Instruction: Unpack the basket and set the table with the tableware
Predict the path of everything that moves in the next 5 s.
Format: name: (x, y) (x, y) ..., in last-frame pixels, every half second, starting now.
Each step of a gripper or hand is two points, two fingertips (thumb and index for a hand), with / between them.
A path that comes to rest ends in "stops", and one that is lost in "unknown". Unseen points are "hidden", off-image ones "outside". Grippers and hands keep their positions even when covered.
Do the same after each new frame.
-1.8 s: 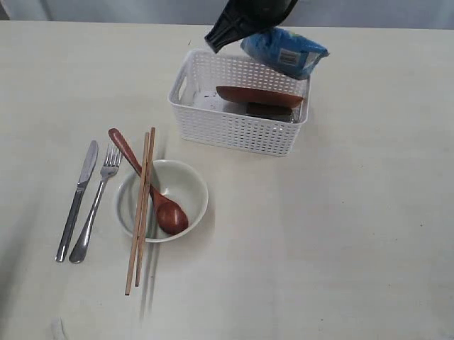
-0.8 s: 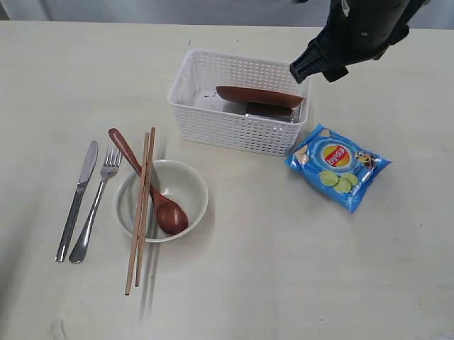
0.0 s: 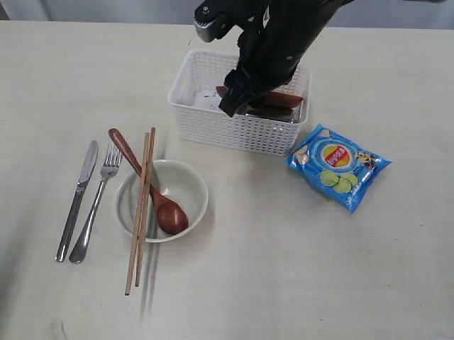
round brown plate: (260, 98) (284, 93) (308, 88) (327, 79) (315, 39) (241, 56) (194, 88) (193, 99) (193, 102) stops
stainless steel cup: (270, 115) (284, 110) (298, 105) (314, 99) (332, 93) stops
white plastic basket: (240, 102) (265, 96) (290, 90) (314, 85) (329, 81) stops
robot's right gripper: (237, 110)/(260, 84) (243, 111)/(264, 85) (268, 91)/(275, 83) (316, 74)/(325, 66) (289, 29)/(298, 20) (173, 42)/(180, 31) (171, 88)/(178, 79) (176, 101)/(182, 92) (174, 111)/(189, 89) (186, 107)/(202, 91) (319, 160)/(359, 142)

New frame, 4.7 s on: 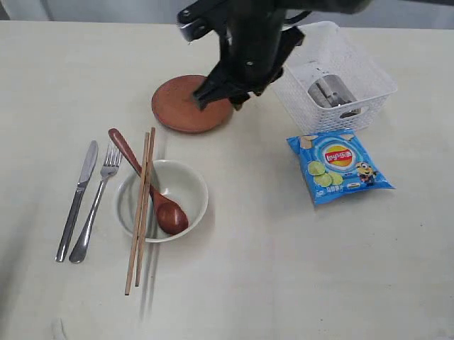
blue Lay's chip bag: (339, 166) (339, 166) (337, 166) (309, 146) (217, 71) (189, 70) (190, 88) (186, 96) (183, 102) stops
robot's right gripper: (235, 105)/(256, 91) (299, 175)/(337, 156) (304, 190)/(334, 171) (303, 172)/(303, 171) (207, 66)/(208, 66) (198, 89)/(198, 89) (183, 107)/(183, 106) (179, 109)/(205, 82) (274, 34)/(312, 28) (313, 83)/(349, 77) (316, 90)/(350, 81)

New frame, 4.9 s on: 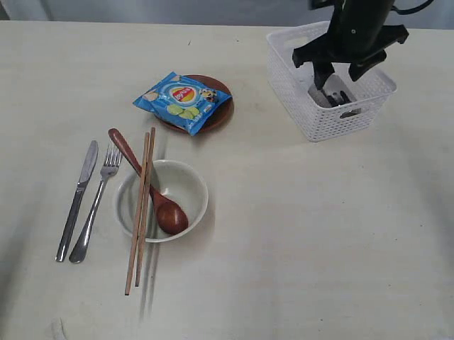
stainless steel cup: (332, 93) (329, 95) (328, 96) (326, 82) (309, 30) (235, 23) (150, 32) (101, 45) (106, 62) (101, 73) (101, 78)
robot's right gripper: (317, 87)/(351, 78) (305, 94)/(361, 79) (304, 112)/(353, 100) (308, 110)/(346, 101) (288, 14)/(330, 11) outside (85, 23)/(131, 1) (88, 62)/(128, 40) (95, 80)/(133, 59) (83, 81)/(122, 64) (86, 88)/(125, 71)

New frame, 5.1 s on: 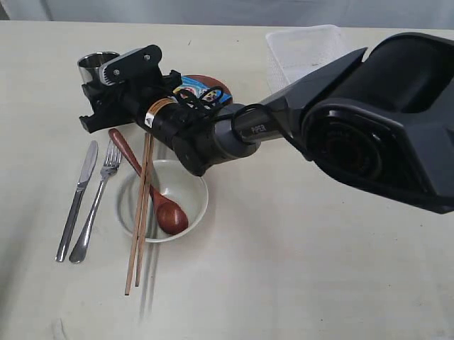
stainless steel cup: (101, 79) (108, 91) (96, 80) (96, 71) (113, 57) (133, 47) (155, 33) (178, 27) (176, 25) (116, 33) hidden
human hand: outside outside outside outside outside outside outside outside (166, 42)/(193, 14) (96, 52)/(132, 19) outside
robot's right gripper: (87, 88)/(126, 70) (87, 88)/(129, 68) (79, 90)/(124, 66) (87, 29)/(87, 29) outside outside (359, 13)/(359, 13) (312, 55)/(312, 55) (310, 60)/(310, 60) stops

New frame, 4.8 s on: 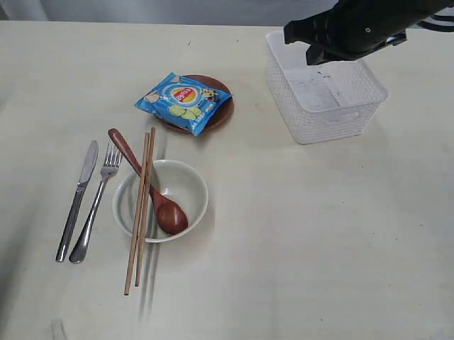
stainless steel cup: hidden hidden hidden hidden hidden hidden hidden hidden (16, 96) (35, 96) (66, 97)
white plastic basket: (325, 84) (325, 84) (325, 84) (325, 84) (322, 83) (315, 79) (309, 75) (311, 82) stops
human hand: outside outside outside outside (176, 34)/(199, 12) (214, 39)/(227, 25) (252, 45)/(255, 38) (222, 43)/(237, 31) outside outside outside
robot's left gripper: outside outside outside outside outside outside outside outside outside (87, 79)/(89, 79) (89, 79)/(122, 82)
robot's right gripper: (310, 60)/(310, 60) (313, 47)/(313, 47) outside outside outside stops

